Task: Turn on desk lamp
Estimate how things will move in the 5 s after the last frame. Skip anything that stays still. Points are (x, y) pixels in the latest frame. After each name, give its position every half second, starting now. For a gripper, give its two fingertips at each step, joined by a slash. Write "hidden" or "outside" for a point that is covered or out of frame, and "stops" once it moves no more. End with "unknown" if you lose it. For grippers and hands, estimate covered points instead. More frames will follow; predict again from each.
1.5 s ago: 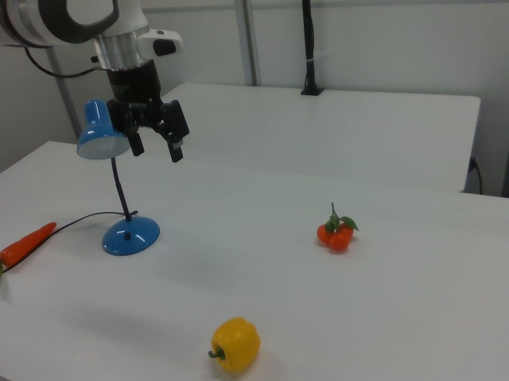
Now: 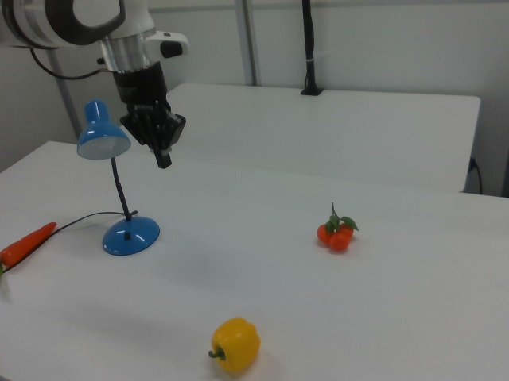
gripper: (167, 167)/(167, 167) (172, 169)/(171, 169) (144, 203)/(144, 203) (135, 225)/(135, 225) (125, 230)/(124, 230) (125, 233)/(125, 233) (128, 233)/(127, 233) (130, 232)/(129, 232) (130, 232)/(129, 232) (130, 231)/(130, 231) (133, 237)/(132, 237)

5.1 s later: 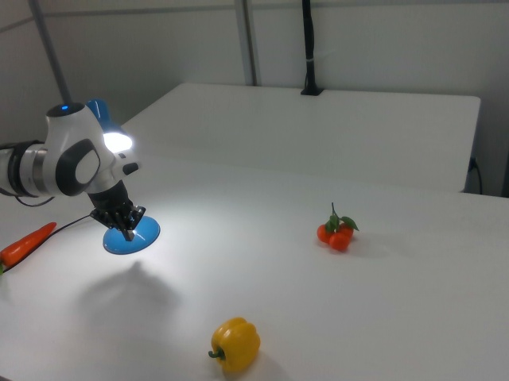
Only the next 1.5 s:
gripper: (133, 239)/(133, 239) (138, 226)/(138, 226) (151, 183)/(148, 182) (157, 170)/(128, 164)

